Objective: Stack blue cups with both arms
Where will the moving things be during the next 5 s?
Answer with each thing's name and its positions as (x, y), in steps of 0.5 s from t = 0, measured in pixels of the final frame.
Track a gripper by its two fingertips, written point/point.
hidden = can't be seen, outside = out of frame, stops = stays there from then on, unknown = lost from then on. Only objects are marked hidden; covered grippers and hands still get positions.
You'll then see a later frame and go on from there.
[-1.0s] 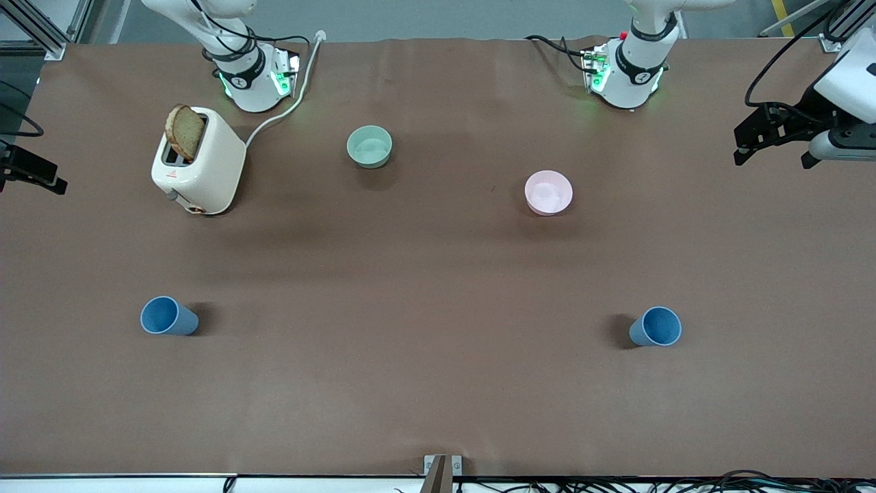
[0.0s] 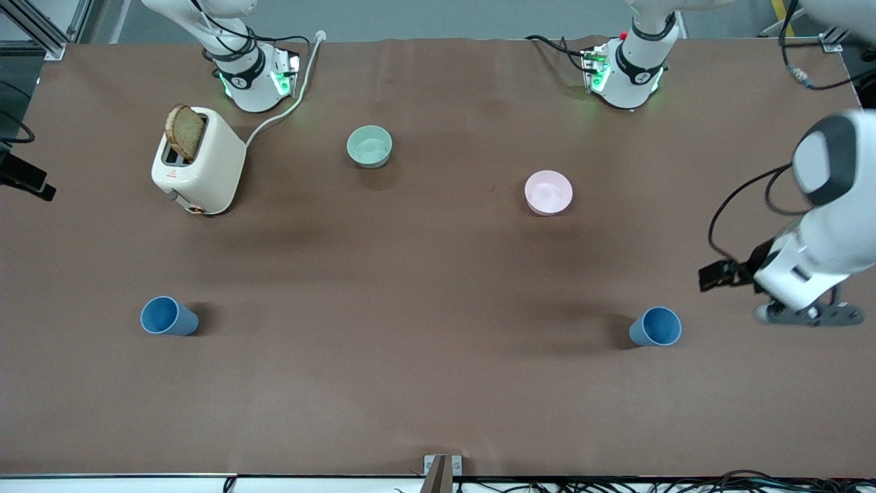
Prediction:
blue cup: (656, 327) (654, 327) (653, 327) (619, 327) (527, 295) (449, 263) (433, 259) stops
blue cup: (168, 316) (168, 316) (168, 316) (168, 316) (165, 315) (160, 314) (200, 317) (303, 292) (401, 245) (430, 236) (437, 235)
robot's left gripper: (703, 289)/(753, 290) (661, 331)/(702, 332) (658, 332)/(676, 332) (637, 333)/(639, 333) (497, 278)/(499, 278) (450, 257)/(451, 256) (442, 263)/(453, 261) (441, 276)/(479, 269) (577, 271)/(627, 264) (689, 209)/(748, 208) (726, 167)/(786, 168)
robot's right gripper: outside/(52, 197) (83, 271)/(129, 276) (117, 308)/(157, 309) (128, 309)/(164, 310) (146, 311)/(158, 312) (137, 313)/(139, 313) (168, 317)/(171, 317) (280, 294)/(282, 295) (384, 241)/(386, 241) (412, 234)/(414, 235) (418, 230)/(420, 230)

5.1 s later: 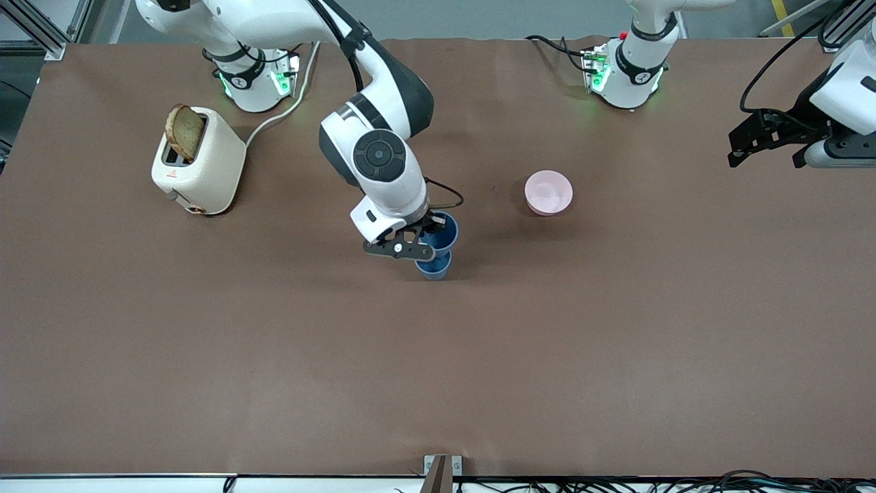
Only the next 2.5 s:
blue cup: (438, 234) (436, 238) (435, 245) (433, 256) stops
robot's right gripper: (418, 232)/(420, 232) (415, 236)/(417, 236) (415, 240)/(419, 241) (397, 243)/(426, 247) (245, 250)/(289, 266) (88, 219)/(137, 237)

